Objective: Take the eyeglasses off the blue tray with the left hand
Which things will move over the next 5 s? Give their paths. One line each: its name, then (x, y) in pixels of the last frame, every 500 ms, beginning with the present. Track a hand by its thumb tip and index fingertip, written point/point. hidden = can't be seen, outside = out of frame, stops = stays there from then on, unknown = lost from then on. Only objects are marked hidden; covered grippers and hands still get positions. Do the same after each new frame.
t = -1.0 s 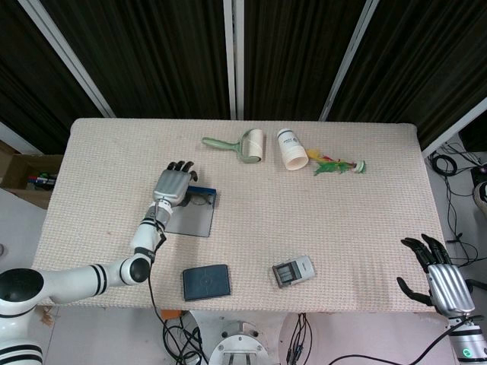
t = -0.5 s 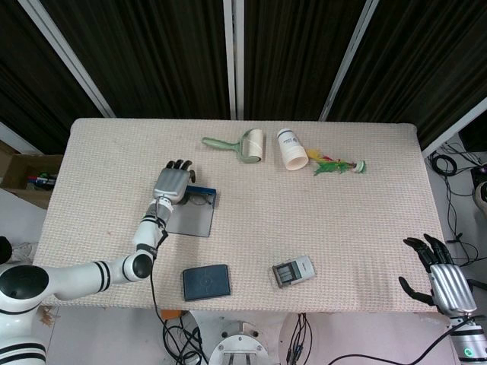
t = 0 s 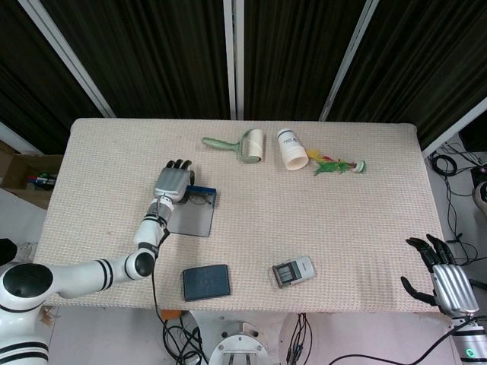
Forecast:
blue tray with grey lining: (189, 210) (191, 207) (196, 199) (202, 197) stops
thin-framed eyeglasses: (193, 198) (193, 194) (199, 192) (200, 211) (200, 210) (200, 210) (200, 210) (198, 212) (193, 221) (197, 243) (212, 246)
left robot hand: (192, 182)/(190, 163) (193, 175)/(191, 159) (194, 166)/(195, 152) (203, 168)/(204, 153) (200, 191)/(207, 163) (199, 194)/(199, 179) (198, 195)/(199, 179) (198, 195)/(198, 182) (192, 205)/(194, 193) (201, 227)/(204, 214) (202, 229)/(205, 208)

